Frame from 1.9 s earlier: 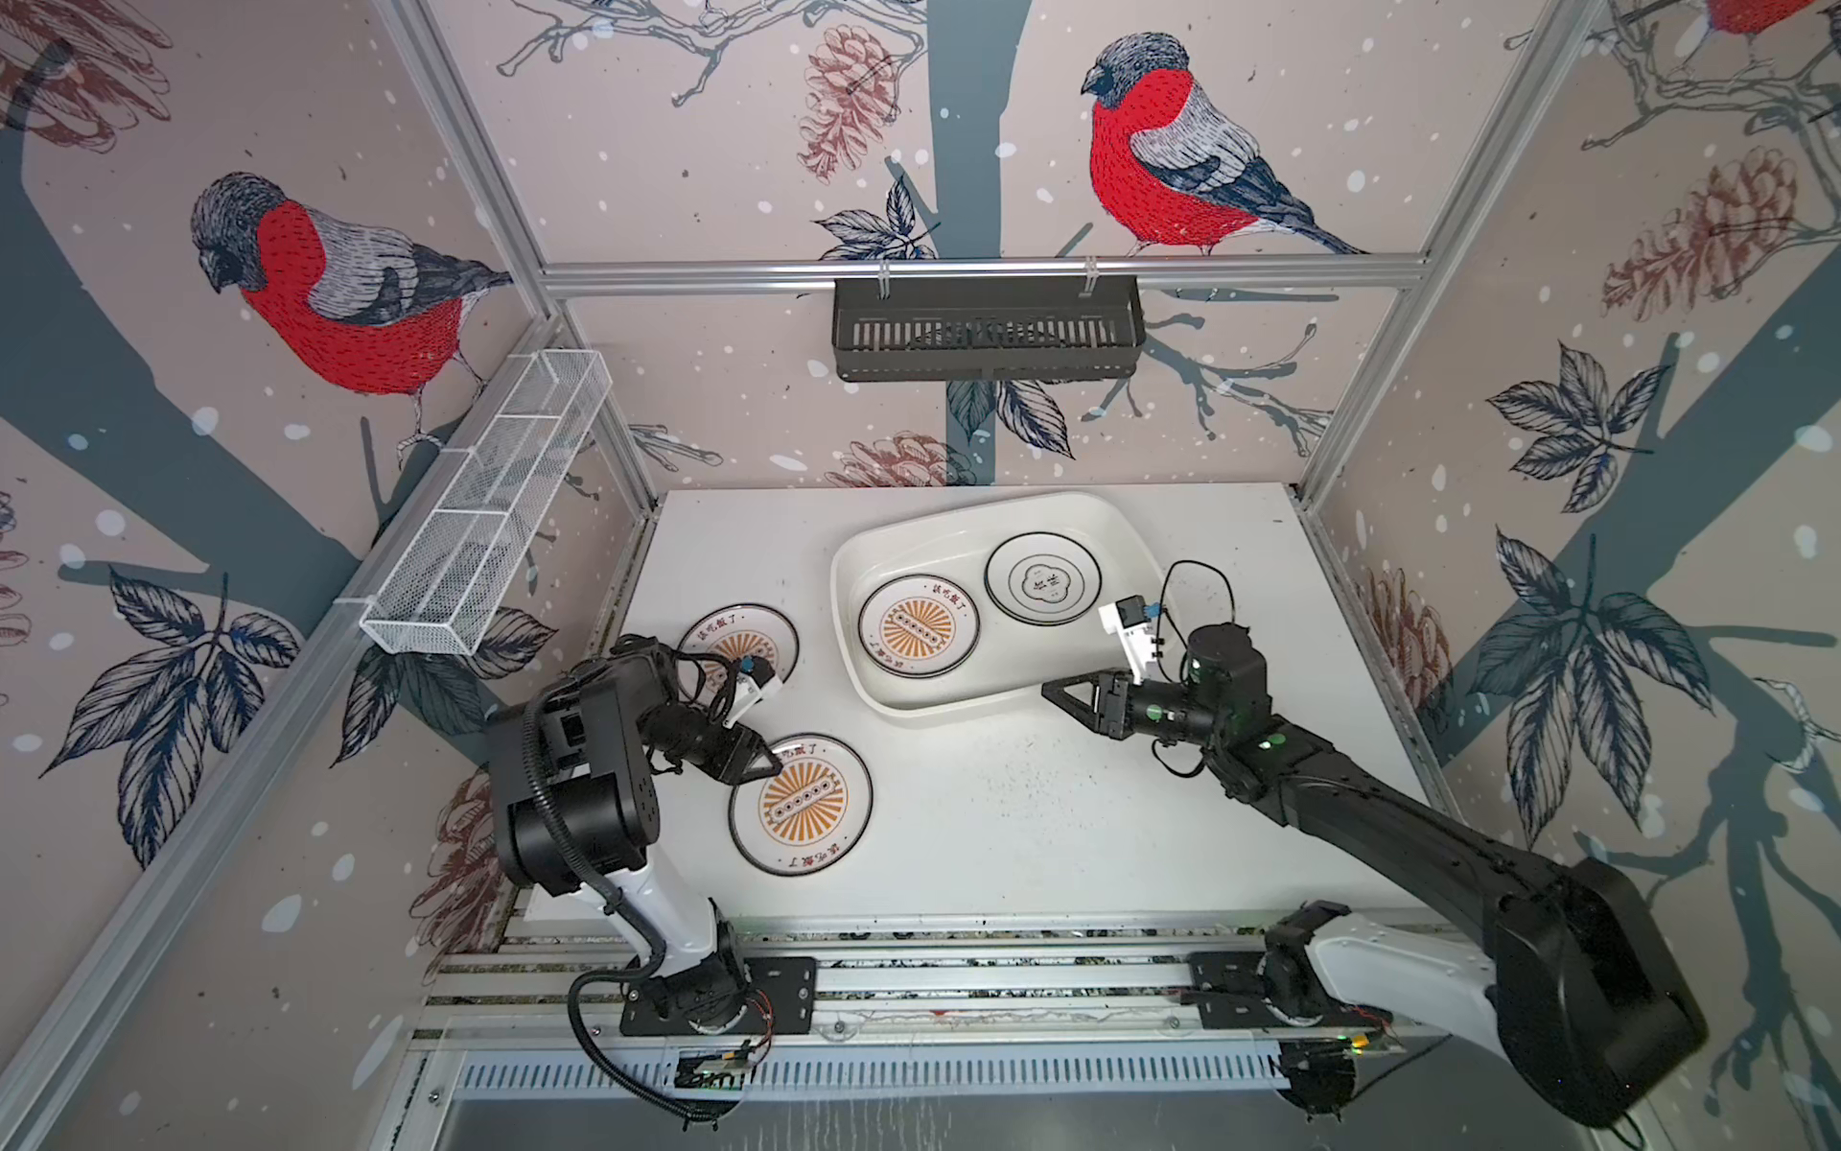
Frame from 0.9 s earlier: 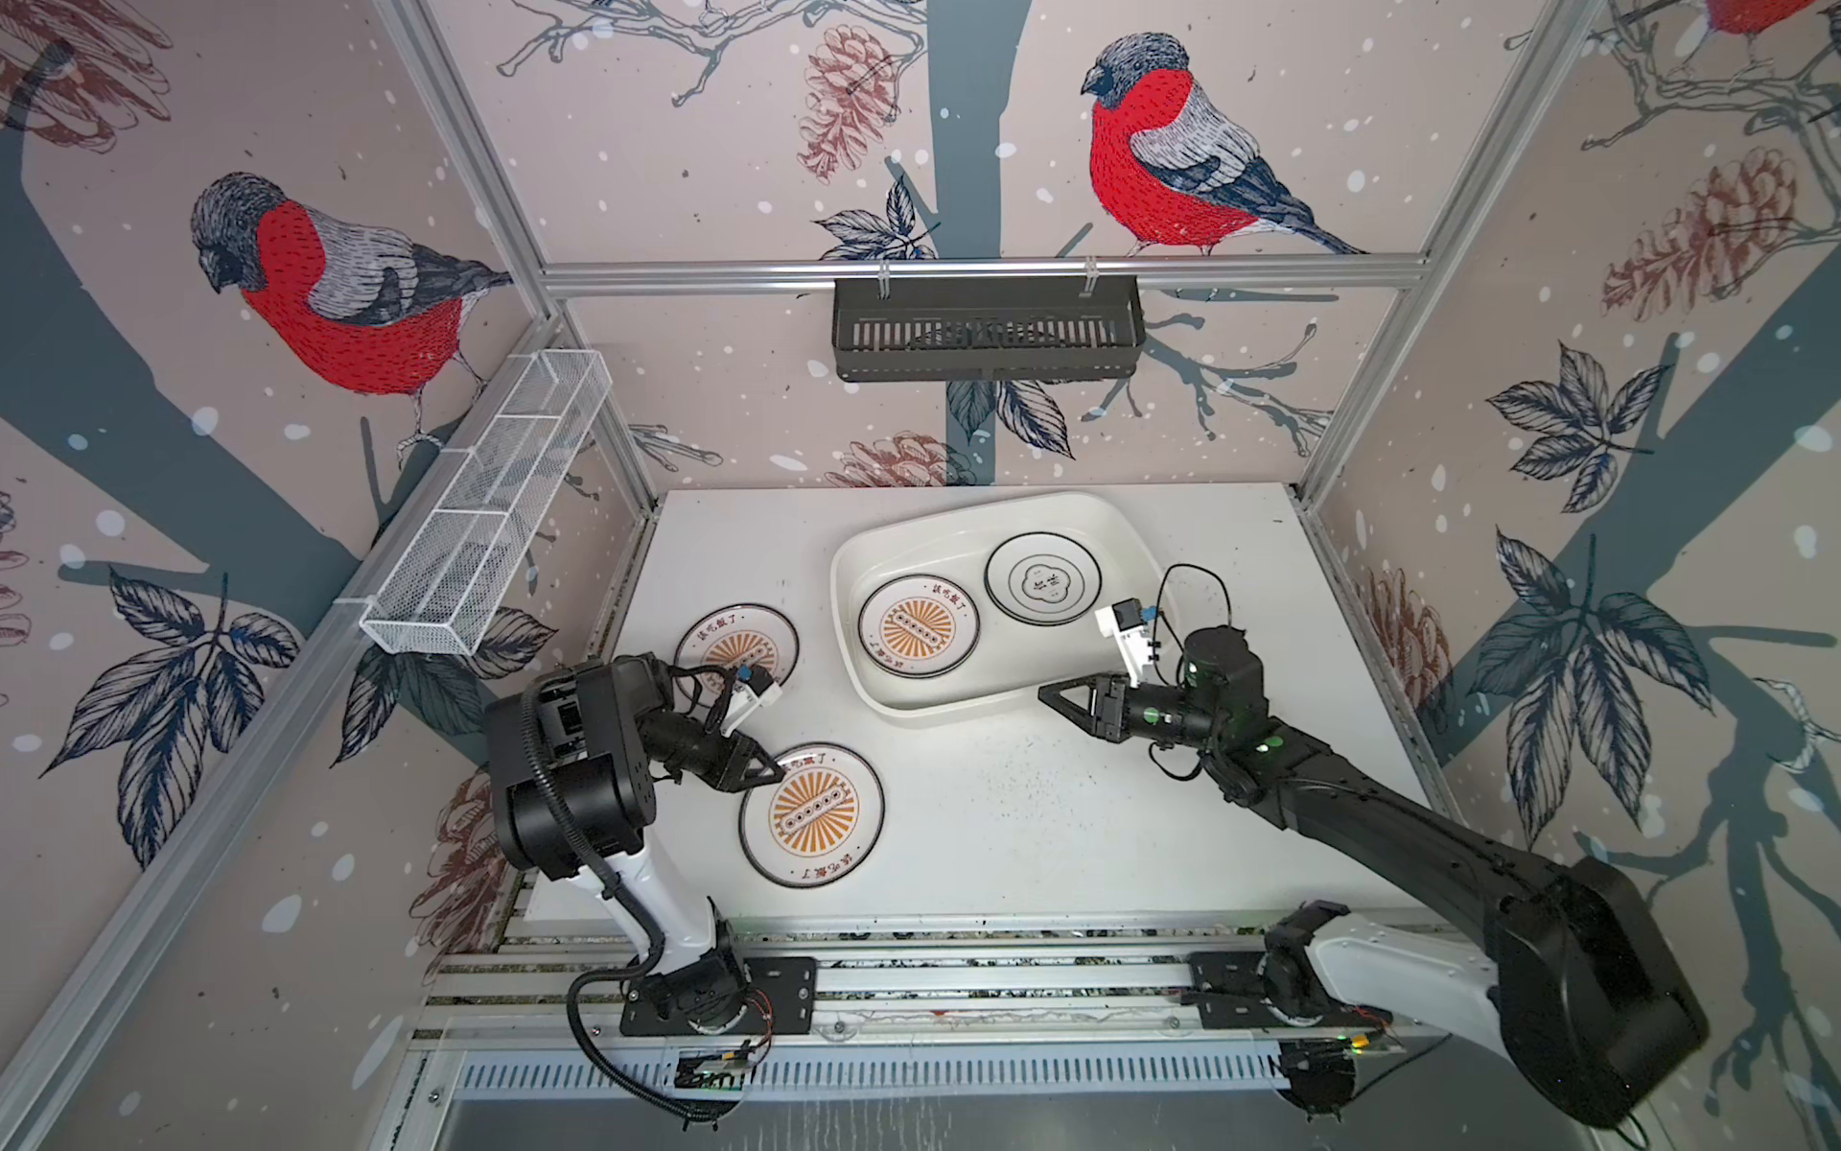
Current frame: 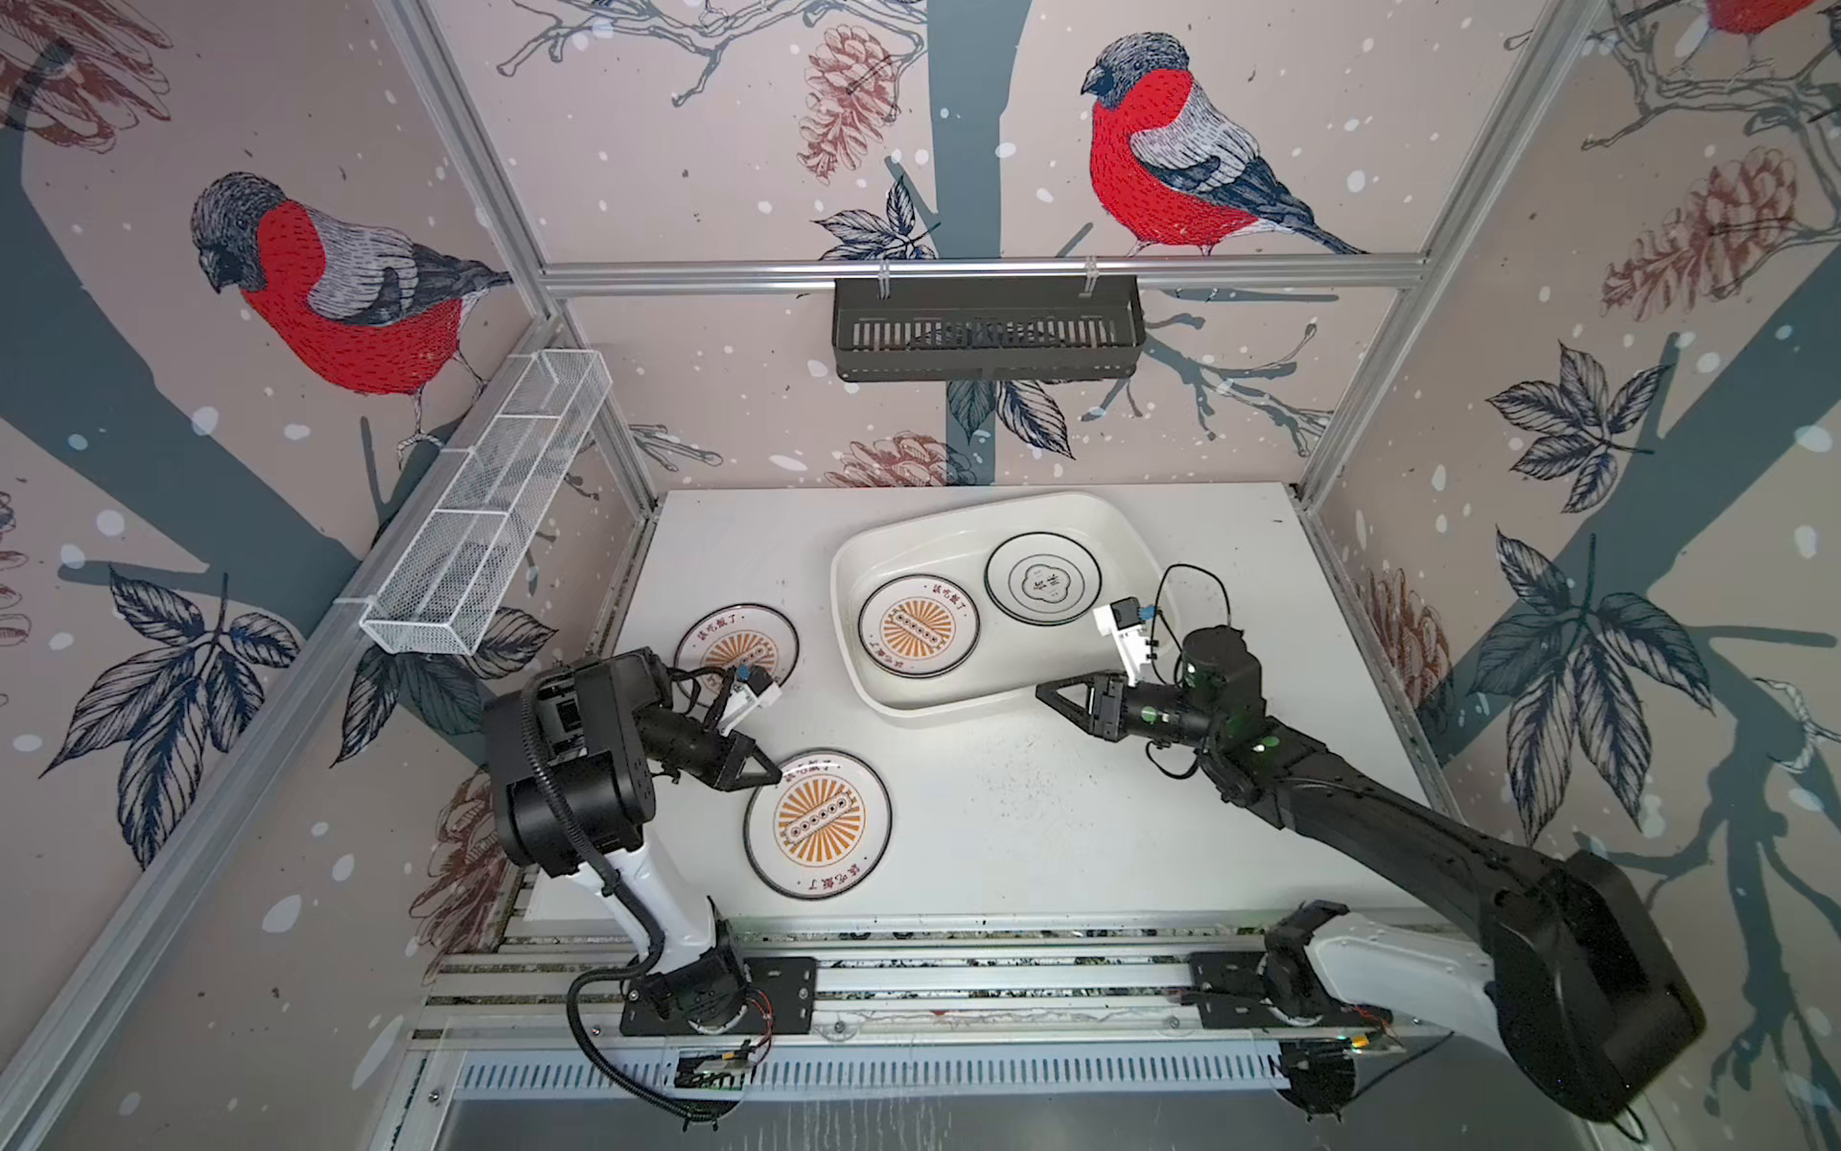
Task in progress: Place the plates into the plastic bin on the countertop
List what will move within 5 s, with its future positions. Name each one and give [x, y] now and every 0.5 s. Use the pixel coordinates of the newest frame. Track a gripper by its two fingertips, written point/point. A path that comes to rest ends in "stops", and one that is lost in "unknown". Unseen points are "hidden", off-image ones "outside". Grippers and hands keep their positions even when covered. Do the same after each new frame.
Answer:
white plate with orange sunburst: [817, 823] [816, 808] [808, 794] [807, 788] [807, 783] [816, 780] [827, 760] [853, 739] [887, 729] [904, 730] [908, 729]
robot's left gripper: [776, 777]/[779, 779] [775, 760]/[778, 762] [769, 742]/[771, 744] [767, 732]/[769, 734] [770, 727]/[772, 729] [780, 723]/[782, 725] [789, 701]/[791, 703] [813, 677]/[815, 679] [850, 665]/[852, 668] [866, 666]/[868, 669] [869, 666]/[872, 671]
robot's right gripper: [1038, 692]/[1044, 690] [1036, 689]/[1042, 688] [1035, 687]/[1041, 685] [1033, 689]/[1039, 687] [1019, 699]/[1025, 697] [998, 718]/[1005, 715] [981, 725]/[988, 720] [976, 729]/[983, 724] [964, 732]/[970, 726] stops

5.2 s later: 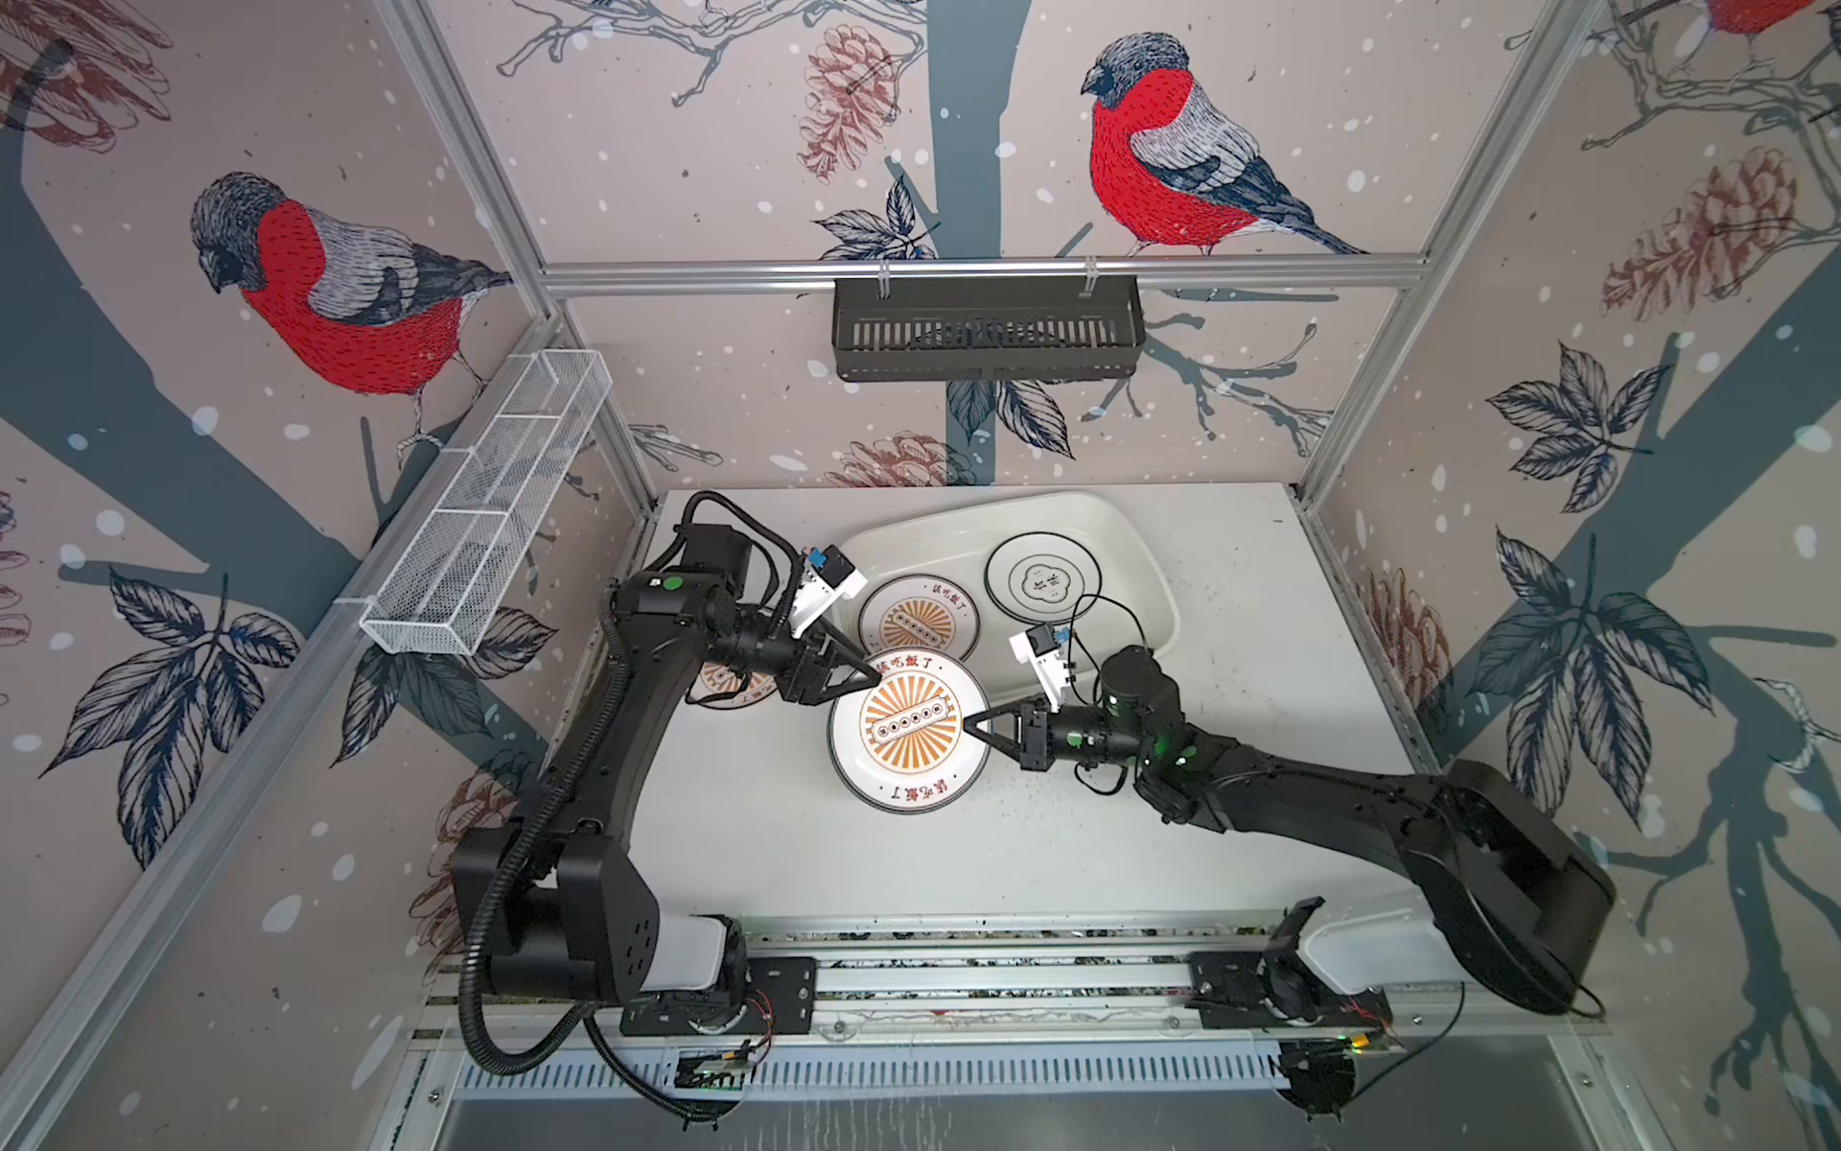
white plate with orange sunburst: [909, 728] [965, 644] [1018, 579] [1043, 560] [1049, 566] stops
robot's left gripper: [864, 656]/[878, 680] [828, 591]/[874, 632] [811, 571]/[866, 610] [804, 575]/[862, 619] [805, 576]/[863, 621] [809, 572]/[865, 618] [811, 569]/[867, 615] [804, 563]/[863, 609] [802, 562]/[861, 608] [781, 559]/[848, 600] [765, 575]/[833, 615]
robot's right gripper: [966, 723]/[967, 723] [1007, 669]/[1008, 669] [1075, 586]/[1076, 586] [1079, 574]/[1080, 575] [1083, 574]/[1085, 575] [1085, 576]/[1088, 579] [1083, 588]/[1089, 593] [1083, 594]/[1090, 601] [1082, 593]/[1090, 601] [1085, 566]/[1094, 574] [1113, 543]/[1122, 548]

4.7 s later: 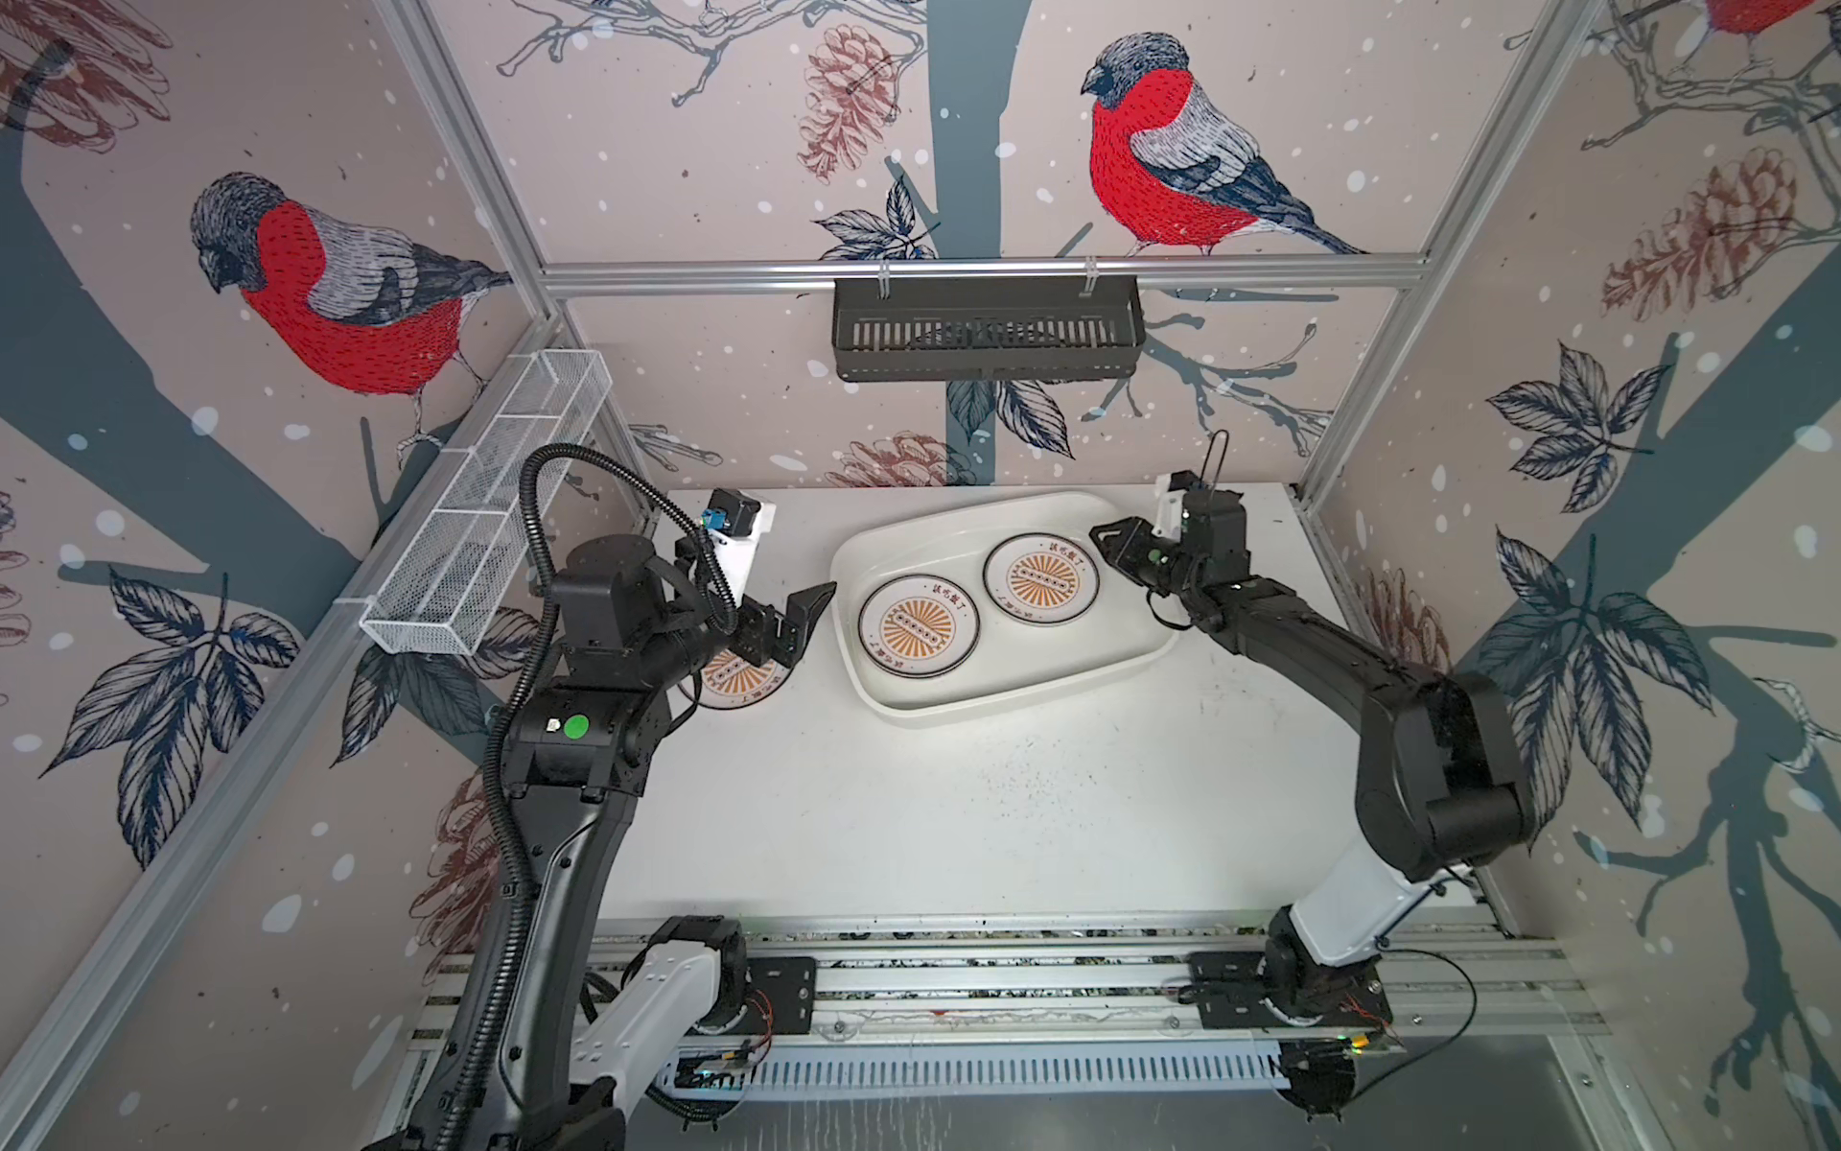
white plate with orange sunburst: [736, 656] [736, 656] [736, 656] [736, 656] [736, 656] [736, 656] [739, 656] [746, 660] [758, 670] [777, 682] [780, 683]
robot's left gripper: [759, 544]/[832, 586] [793, 598]/[853, 640] [771, 605]/[836, 629] [733, 602]/[801, 611] [715, 598]/[779, 598] [699, 589]/[754, 586] [710, 606]/[755, 602] [717, 613]/[759, 611] [728, 626]/[766, 625] [737, 647]/[773, 646] [730, 669]/[766, 665]
robot's right gripper: [1093, 532]/[1103, 539] [1115, 592]/[1125, 595] [1134, 663]/[1146, 660] [1133, 674]/[1145, 671] [1127, 678]/[1139, 675] stops

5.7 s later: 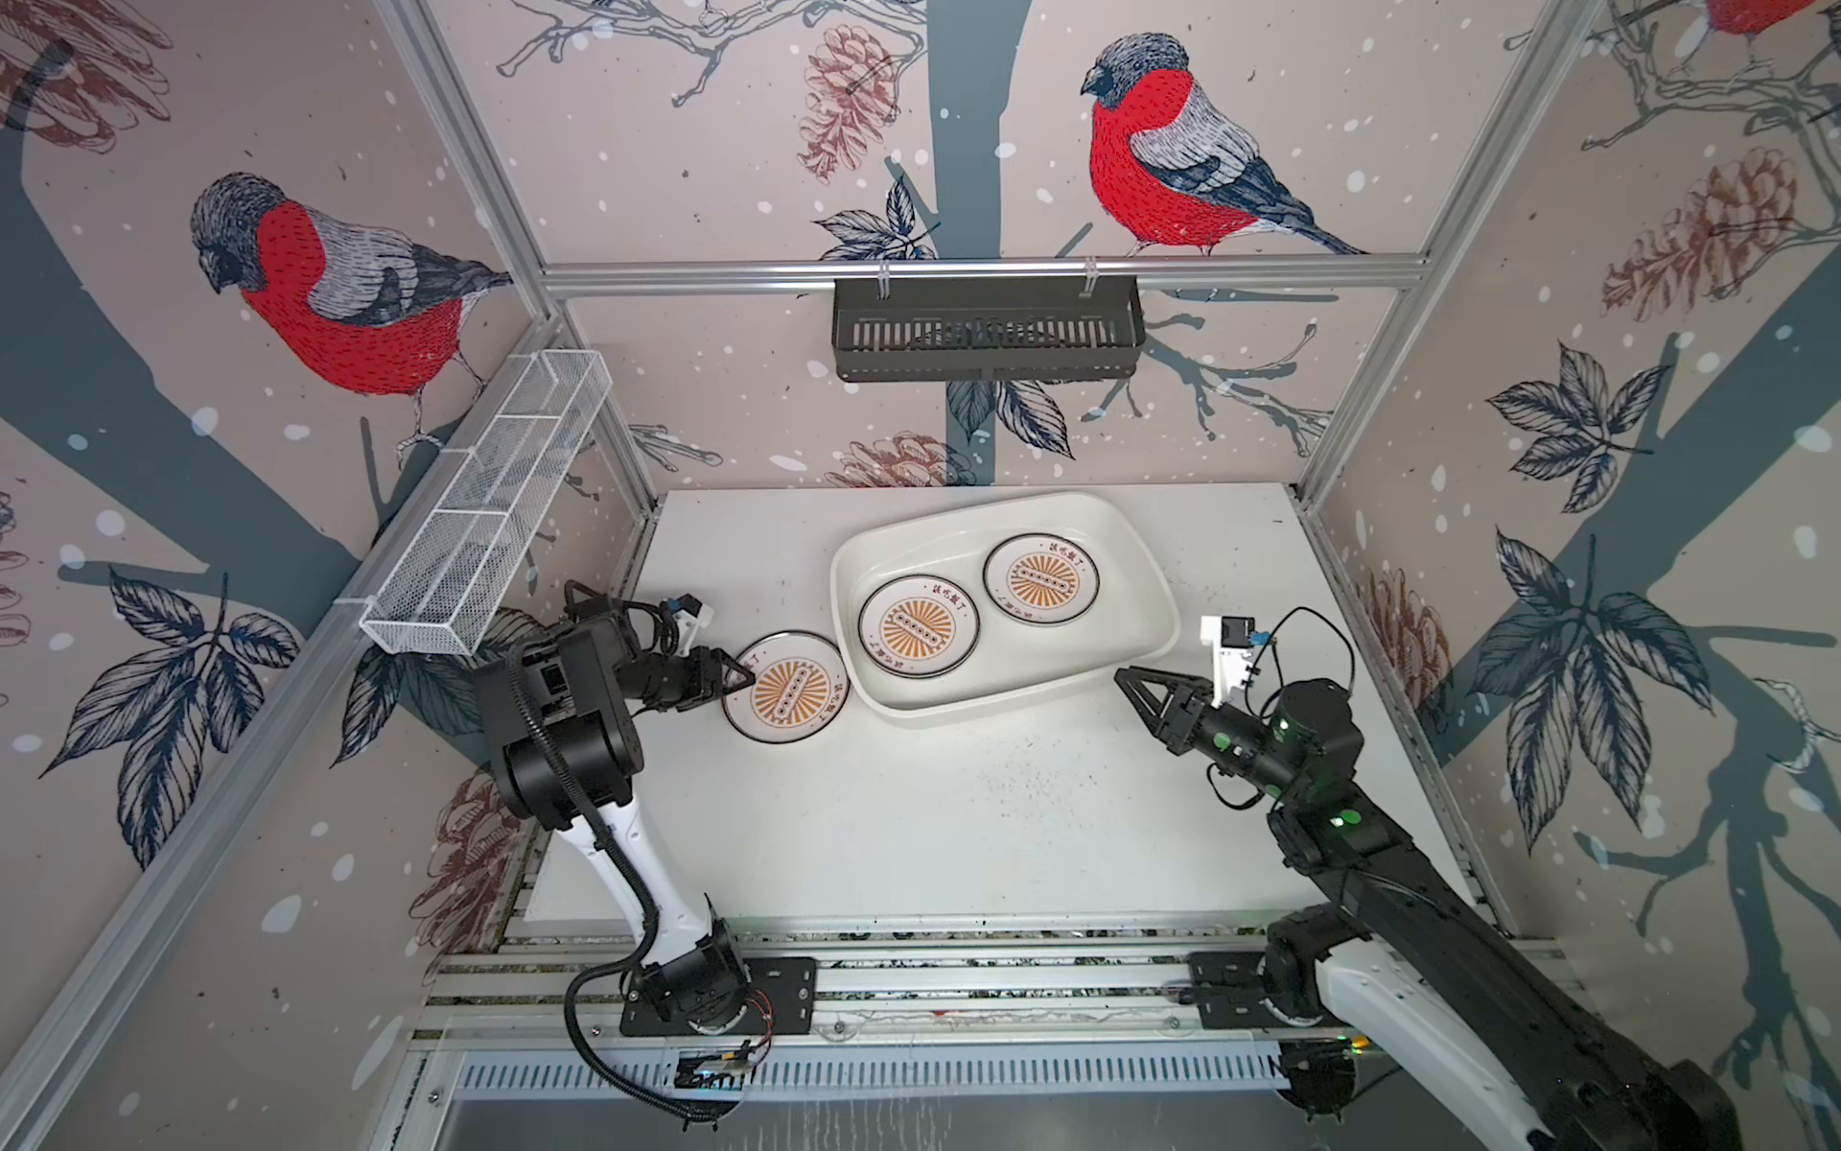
white plate with orange sunburst: [785, 685] [788, 685] [790, 685] [795, 685] [781, 687] [765, 674] [757, 656] [754, 642] [767, 640] [802, 644] [836, 648]
robot's left gripper: [731, 688]/[755, 680] [735, 695]/[750, 687] [738, 693]/[748, 687] [744, 689]/[746, 687] [725, 690]/[727, 688] [707, 673]/[709, 671] [699, 654]/[701, 653] [694, 644]/[695, 643] [697, 643]/[699, 642] [725, 659]/[726, 657] [763, 646]/[765, 645]

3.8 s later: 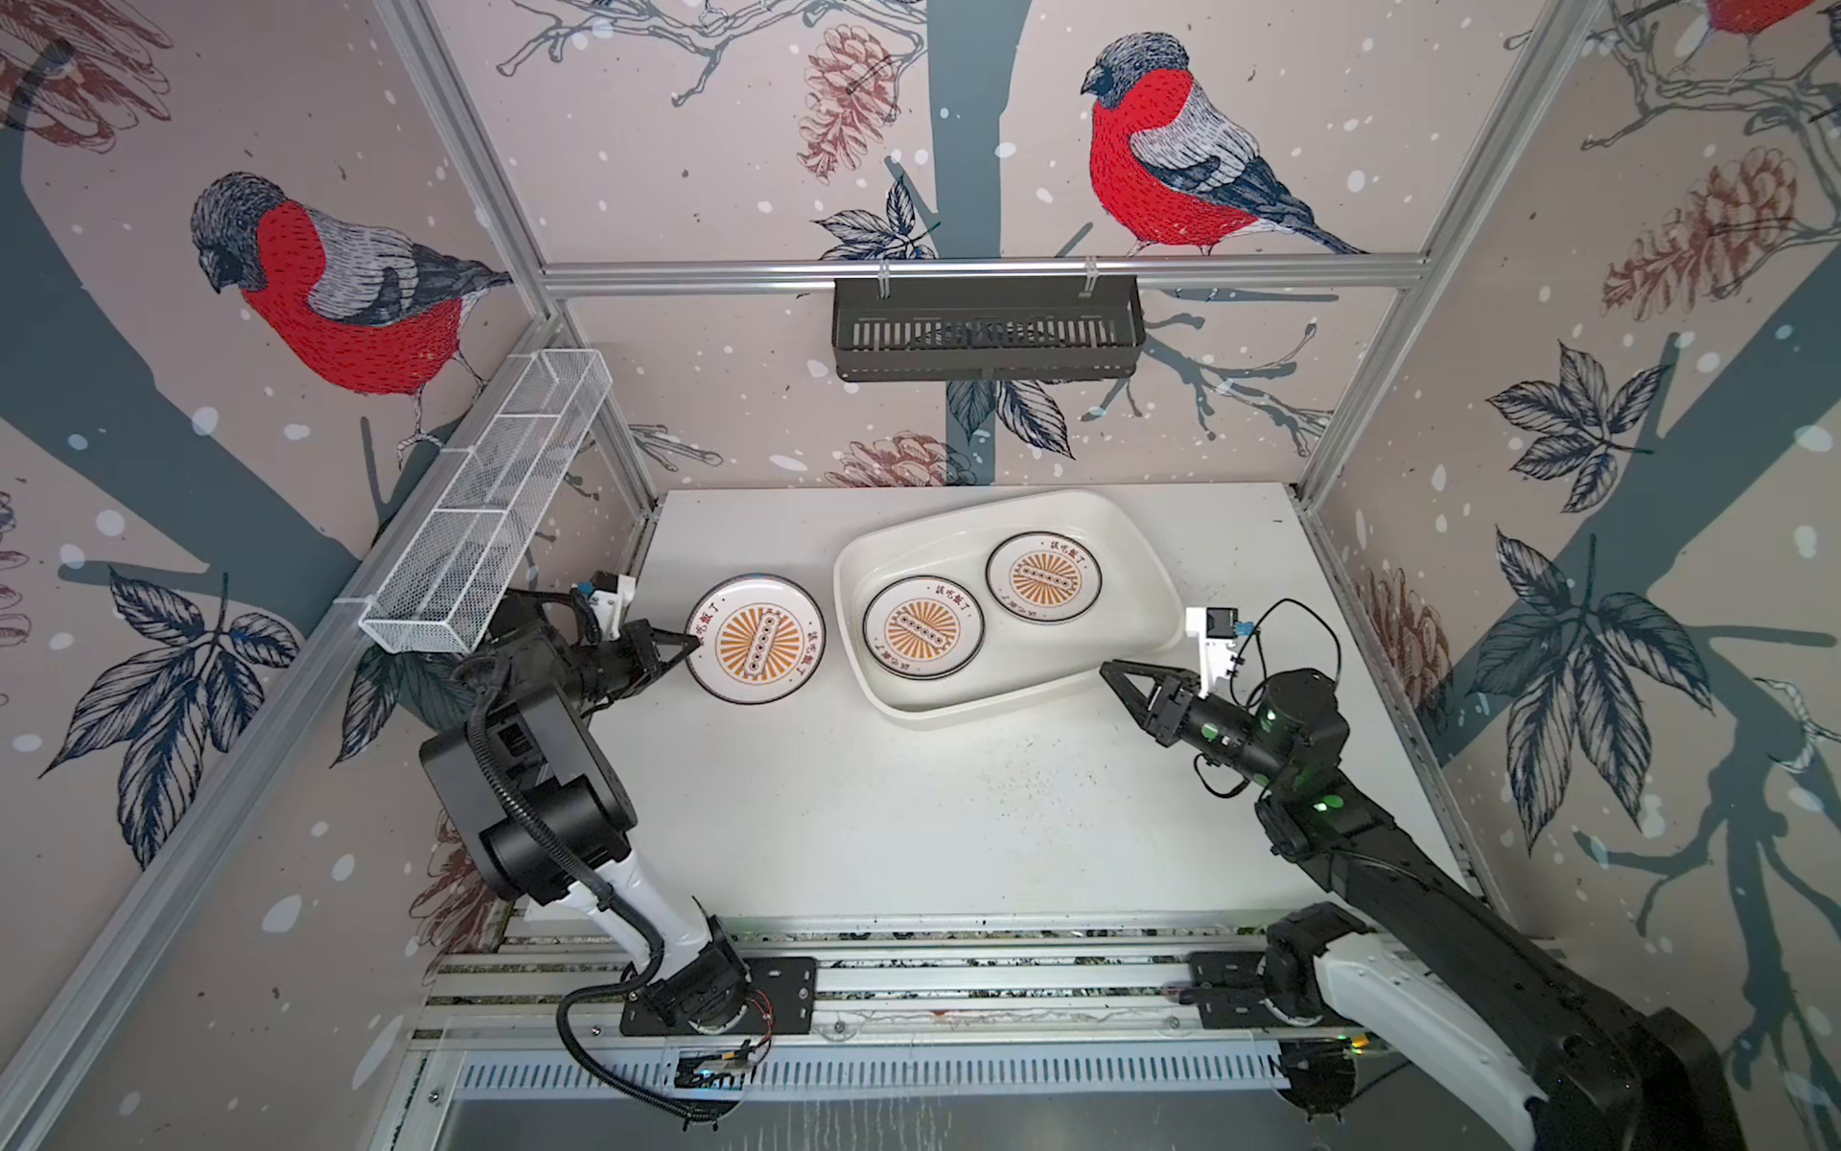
white plate with orange sunburst: [754, 639] [788, 643] [822, 647] [859, 650] [912, 652] [930, 659] [933, 660] [935, 663] [938, 661] [946, 653] [989, 608]
robot's left gripper: [694, 642]/[696, 640] [712, 654]/[714, 653] [747, 654]/[749, 652] [798, 629]/[800, 629] [861, 618]/[863, 618] [874, 619]/[876, 620] [880, 619]/[882, 620] [882, 623]/[884, 625] [874, 618]/[891, 628] [857, 596]/[891, 620] [794, 595]/[849, 632]
robot's right gripper: [1102, 671]/[1109, 669] [1098, 670]/[1105, 668] [1097, 670]/[1104, 667] [1037, 682]/[1046, 676] [1022, 674]/[1035, 667] [1006, 665]/[1017, 660] [995, 663]/[1002, 660] [995, 659]/[998, 658] [994, 658]/[995, 658] [1007, 647]/[1008, 647] [1052, 603]/[1053, 603]

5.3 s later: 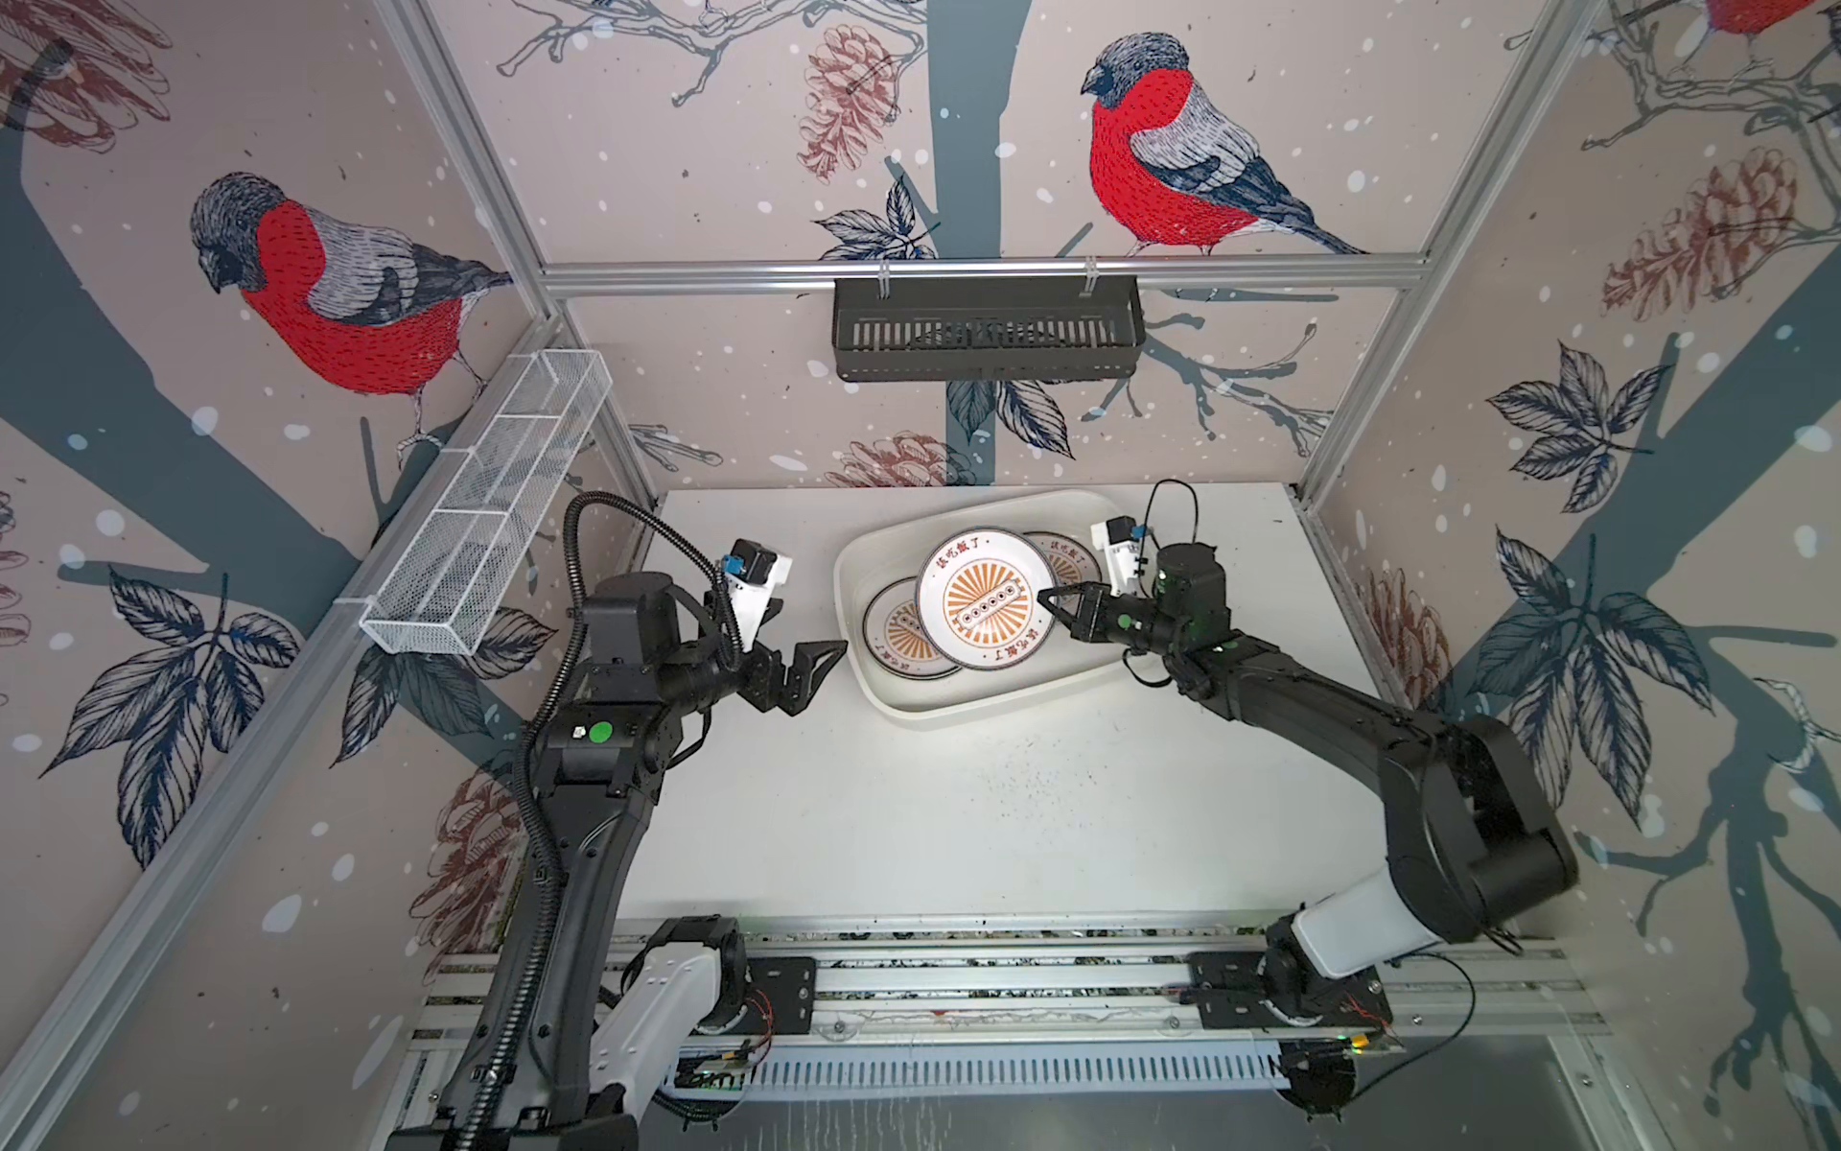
white plate with orange sunburst: [987, 599] [967, 605] [947, 611] [931, 617] stops
robot's left gripper: [783, 604]/[844, 645] [778, 599]/[840, 638] [777, 598]/[839, 636] [777, 598]/[839, 636] [779, 599]/[840, 637] [782, 600]/[842, 638] [782, 600]/[842, 638] [783, 600]/[843, 638] [781, 598]/[842, 636] [751, 609]/[821, 630] [718, 652]/[791, 653]
robot's right gripper: [1041, 597]/[1042, 597] [1007, 605]/[1008, 605] [987, 605]/[989, 605] [976, 605]/[978, 606] [974, 610]/[978, 612] [975, 614]/[980, 616] [977, 616]/[985, 618] [980, 616]/[988, 618] [989, 601]/[998, 603] [1104, 559]/[1123, 561] [1202, 582]/[1260, 595]

